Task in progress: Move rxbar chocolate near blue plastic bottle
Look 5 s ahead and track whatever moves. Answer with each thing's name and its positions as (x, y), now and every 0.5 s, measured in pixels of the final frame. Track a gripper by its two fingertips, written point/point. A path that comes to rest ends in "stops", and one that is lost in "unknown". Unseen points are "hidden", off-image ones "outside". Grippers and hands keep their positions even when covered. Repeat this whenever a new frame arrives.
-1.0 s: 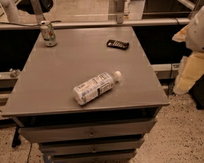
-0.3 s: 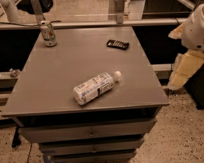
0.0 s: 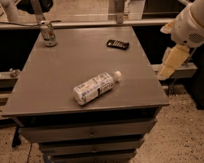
black rxbar chocolate bar: (118, 45) (118, 45) (118, 45) (118, 45) (118, 45) (118, 45) (118, 45) (118, 45) (118, 45) (118, 44) (120, 41)
robot gripper: (160, 78)/(162, 30) (146, 64)/(152, 25) (136, 54)/(145, 22) (134, 54)/(144, 23) (129, 53)/(140, 25) (123, 52)/(135, 28) (116, 51)/(130, 32) (116, 51)/(129, 34) (116, 49)/(124, 39) (118, 48)/(122, 40) (121, 43)/(125, 37)

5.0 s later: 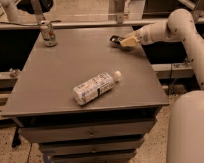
black rxbar chocolate bar: (120, 41) (121, 42) (122, 49) (124, 63) (126, 72) (127, 74) (127, 74) (127, 75) (127, 78) stops
robot gripper: (121, 43)/(125, 37) (123, 44)/(125, 36) (124, 51)/(125, 43) (127, 66)/(127, 56) (128, 76)/(128, 65) (130, 78)/(129, 66) (131, 78)/(128, 67) (132, 81)/(128, 64) (136, 87)/(128, 57) (145, 86)/(135, 49) (155, 74)/(152, 38)

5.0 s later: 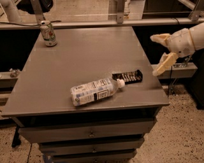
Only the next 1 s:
robot gripper: (155, 74)/(152, 38) (159, 58)/(166, 21) (153, 44)/(170, 7)

